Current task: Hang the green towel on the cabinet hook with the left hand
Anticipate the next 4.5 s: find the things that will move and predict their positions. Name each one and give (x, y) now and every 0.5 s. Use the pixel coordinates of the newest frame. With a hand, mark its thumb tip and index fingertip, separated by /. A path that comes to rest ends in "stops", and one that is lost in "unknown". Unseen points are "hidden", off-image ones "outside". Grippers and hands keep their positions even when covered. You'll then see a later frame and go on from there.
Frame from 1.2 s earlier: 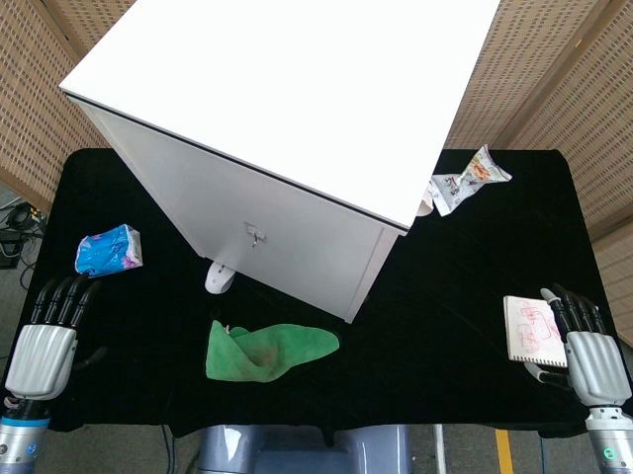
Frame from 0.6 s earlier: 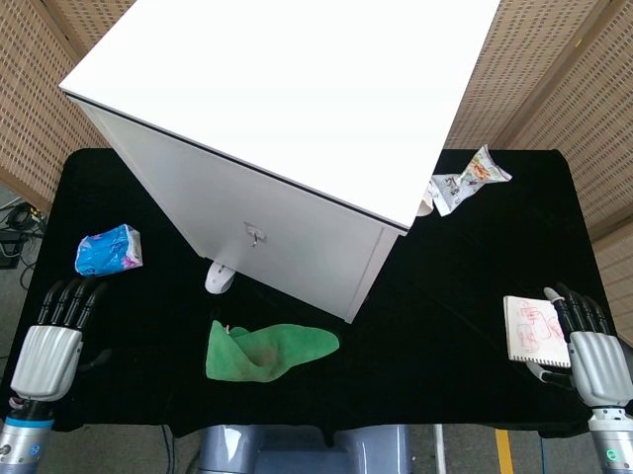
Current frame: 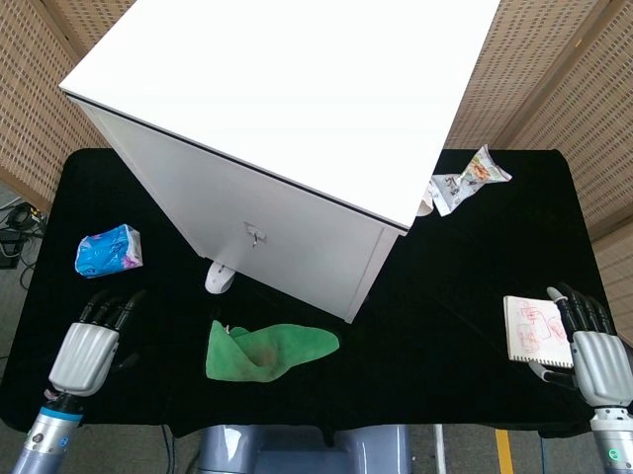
green towel: (265, 352) (266, 352) (269, 354) (270, 352) (252, 338) (259, 323) (274, 313) (270, 312) (259, 316) (266, 312)
left robot hand: (136, 356)/(144, 291) (190, 353)/(202, 315) (223, 344)/(237, 315) (227, 332)/(237, 319) (227, 307)/(238, 300) (241, 291)/(253, 284) (256, 280)/(268, 273) (254, 277)/(266, 270) (246, 286)/(257, 278) (236, 308)/(255, 285)
right robot hand: (530, 362)/(550, 288) (534, 360)/(556, 287) (539, 358)/(564, 284) stops

